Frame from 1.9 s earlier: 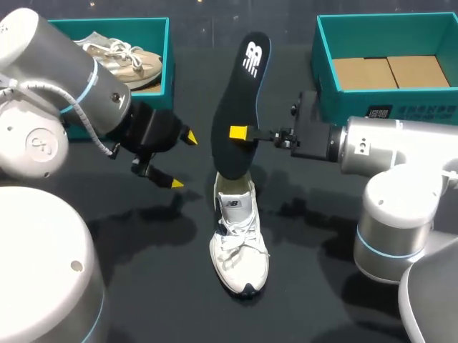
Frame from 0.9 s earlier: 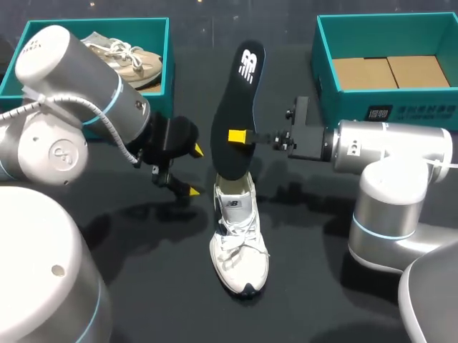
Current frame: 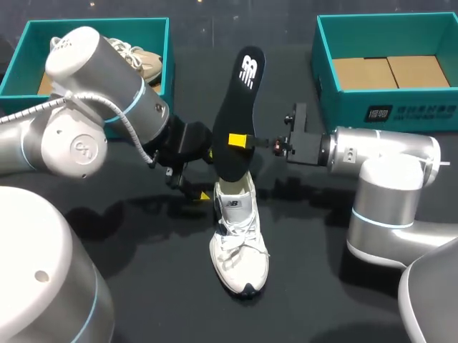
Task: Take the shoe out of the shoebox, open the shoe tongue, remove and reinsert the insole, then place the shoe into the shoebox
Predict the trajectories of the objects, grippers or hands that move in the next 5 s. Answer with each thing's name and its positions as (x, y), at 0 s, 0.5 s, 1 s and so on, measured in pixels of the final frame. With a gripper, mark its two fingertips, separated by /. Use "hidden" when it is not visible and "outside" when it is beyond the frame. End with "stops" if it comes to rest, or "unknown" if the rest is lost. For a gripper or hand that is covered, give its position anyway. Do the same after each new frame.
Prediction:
black insole: (237, 116) (238, 116) (237, 117) (237, 118) (236, 120) (234, 124) (234, 132) (233, 143) (234, 157) (234, 164) (236, 166)
robot's right gripper: (229, 140)/(229, 140) (229, 140)/(229, 140) (227, 143)/(227, 142) (229, 145)/(229, 145) (229, 146)/(229, 145) (229, 151)/(228, 151) (228, 158)/(228, 158) (229, 169)/(229, 168) (228, 185)/(229, 184) (229, 192)/(230, 192) (228, 190)/(229, 187)

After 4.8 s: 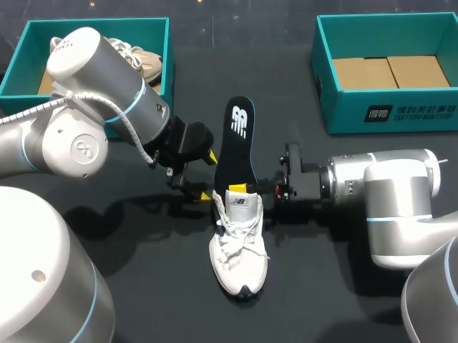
black insole: (236, 164) (236, 167) (237, 171) (237, 174) (237, 180) (236, 186) (236, 192) (236, 199) (237, 208) (238, 218) (237, 217)
robot's right gripper: (229, 192)/(229, 190) (226, 185)/(226, 181) (224, 169)/(225, 165) (226, 175)/(226, 175) (225, 186)/(226, 185) (224, 170)/(226, 167) (225, 182)/(226, 181) (223, 184)/(226, 181) (228, 169)/(228, 167) (227, 188)/(228, 187) (224, 176)/(226, 172)

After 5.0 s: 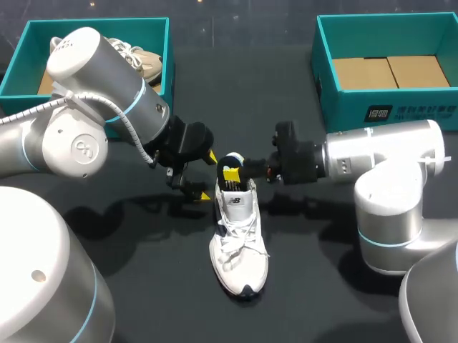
robot's left gripper: (212, 167)/(207, 199) (212, 167)/(207, 199) (212, 167)/(207, 199) (212, 167)/(207, 199) (212, 167)/(207, 199) (209, 162)/(203, 195) (195, 156)/(188, 189) (182, 152)/(174, 186) (169, 146)/(161, 180) (147, 132)/(130, 164) (145, 128)/(124, 159)
robot's right gripper: (224, 176)/(226, 172) (228, 177)/(229, 176) (227, 181)/(230, 176) (229, 169)/(229, 168) (229, 180)/(230, 179) (237, 177)/(242, 173) (257, 175)/(263, 172) (276, 172)/(282, 170) (288, 163)/(288, 163) (277, 158)/(277, 158) (273, 155)/(273, 155)

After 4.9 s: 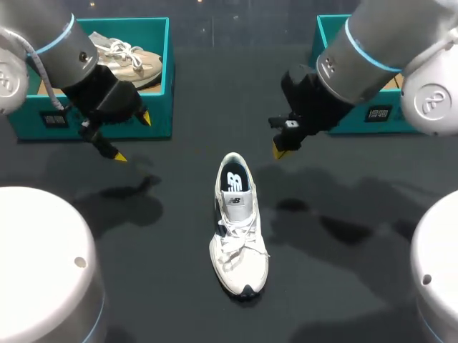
robot's left gripper: (145, 128)/(124, 159) (126, 111)/(103, 140) (121, 101)/(97, 127) (125, 98)/(101, 125) stops
robot's right gripper: (274, 156)/(274, 156) (251, 164)/(251, 164) (234, 167)/(234, 167) (227, 175)/(227, 175) (225, 179)/(225, 179) (239, 178)/(239, 178) (238, 192)/(238, 192) (234, 179)/(234, 179) (231, 182)/(231, 182) (233, 174)/(233, 174) (234, 187)/(234, 187)

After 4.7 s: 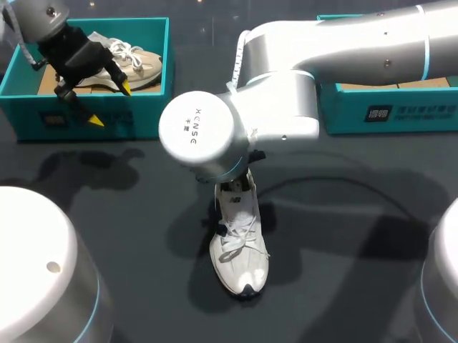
robot's right gripper: (236, 175)/(236, 175) (234, 185)/(234, 185) (242, 185)/(242, 185) (234, 188)/(234, 188) (233, 193)/(233, 193) (234, 194)/(234, 194) (236, 194)/(236, 194) (223, 201)/(234, 199) (218, 204)/(241, 200) (215, 209)/(254, 202) (217, 217)/(256, 210)

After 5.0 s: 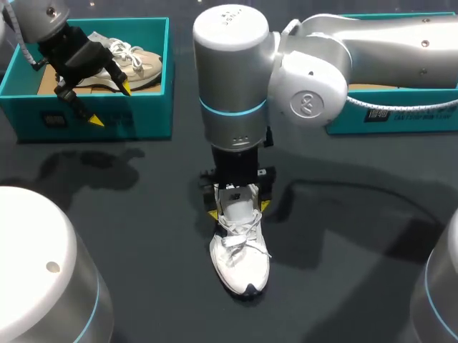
robot's right gripper: (217, 217)/(256, 210) (220, 240)/(259, 234) (229, 241)/(249, 238) (227, 224)/(243, 220) (232, 215)/(245, 212) (230, 206)/(242, 202) (229, 200)/(242, 196) (227, 198)/(240, 192) (219, 185)/(236, 166) (215, 199)/(225, 162) (223, 182)/(223, 144)

